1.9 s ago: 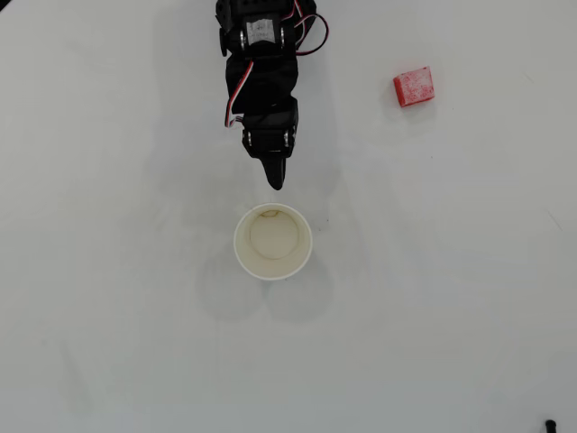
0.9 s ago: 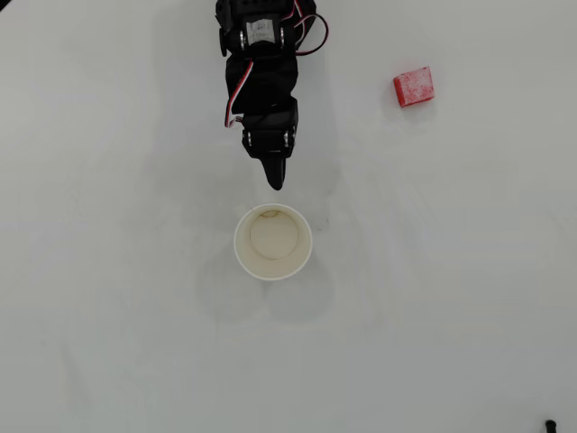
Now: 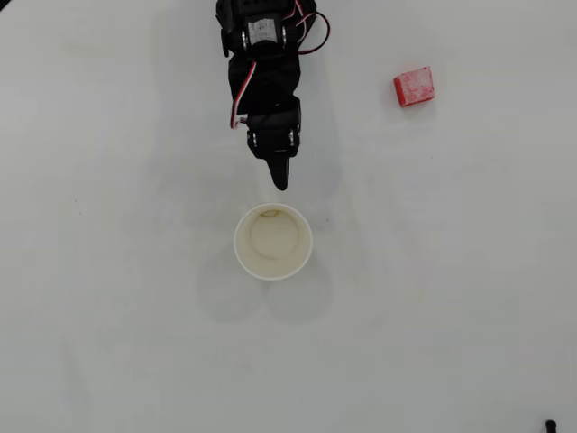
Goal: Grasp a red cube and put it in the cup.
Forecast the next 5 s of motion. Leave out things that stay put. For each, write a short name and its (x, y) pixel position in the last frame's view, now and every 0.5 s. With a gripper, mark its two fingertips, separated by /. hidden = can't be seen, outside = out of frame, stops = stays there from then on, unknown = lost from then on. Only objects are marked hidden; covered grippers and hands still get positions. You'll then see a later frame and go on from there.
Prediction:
gripper: (284, 182)/(284, 182) (275, 190)/(275, 190) (275, 182)/(275, 182) (322, 165)/(322, 165) (353, 126)/(353, 126) (374, 102)/(374, 102) (387, 83)/(393, 62) (377, 103)/(391, 78) (369, 110)/(385, 82) (363, 104)/(379, 76) (359, 97)/(374, 68)

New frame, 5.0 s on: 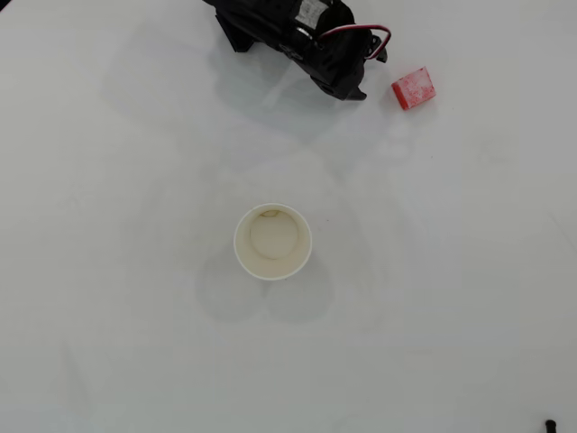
gripper: (359, 97)/(374, 68) (358, 101)/(374, 73) (367, 111)/(385, 81) (354, 117)/(375, 89) (361, 115)/(382, 87) (373, 101)/(392, 70) (382, 106)/(402, 75) (382, 103)/(408, 62) (393, 110)/(421, 68) (395, 123)/(425, 83) (392, 124)/(423, 84)

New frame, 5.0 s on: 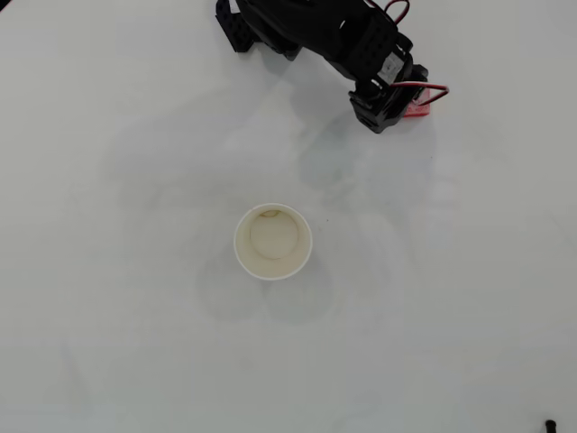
red cube: (412, 99) (411, 106) (400, 121) (404, 128) (408, 145) (394, 158) (370, 173) (356, 181) (344, 189) (334, 204) (322, 219)
gripper: (392, 124)/(423, 84) (397, 133)/(429, 94) (394, 137)/(410, 119) (392, 140)/(406, 125) (406, 166)/(423, 151) (391, 177)/(408, 164) (363, 195)/(381, 185) (349, 203)/(368, 194) (339, 208)/(358, 200) (326, 223)/(346, 217) (317, 242)/(338, 237)

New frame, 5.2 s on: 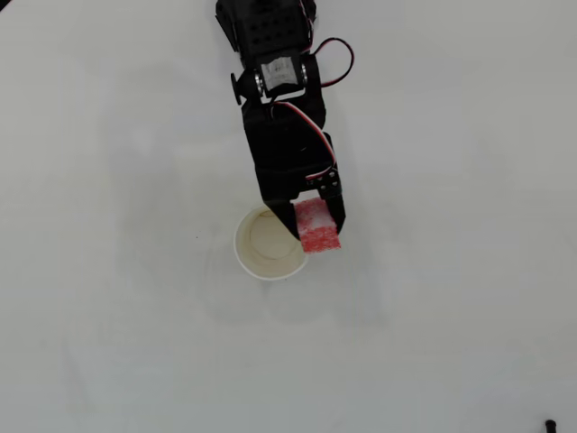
red cube: (316, 226) (295, 228) (272, 231) (276, 234) stops
gripper: (309, 246)/(331, 242) (287, 250)/(309, 247) (263, 251)/(284, 250) (265, 250)/(320, 247) (264, 229)/(320, 226) (282, 205)/(285, 205) (305, 178)/(305, 178) (325, 157)/(325, 157) (307, 163)/(307, 163) (279, 154)/(279, 154) (272, 155)/(272, 155)

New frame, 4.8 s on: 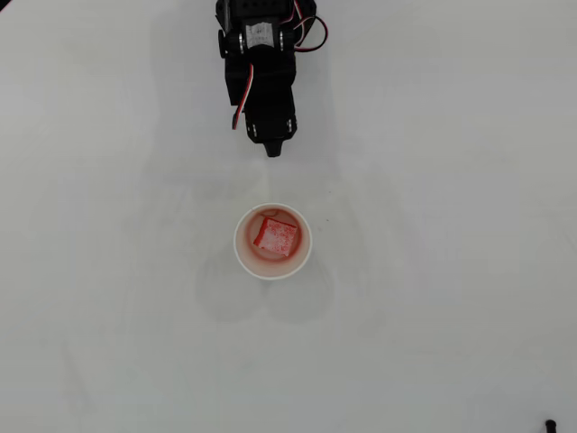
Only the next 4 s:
gripper: (274, 152)/(274, 152) (272, 164)/(272, 164) (274, 178)/(274, 178) (267, 181)/(267, 181) (279, 181)/(279, 181) stops

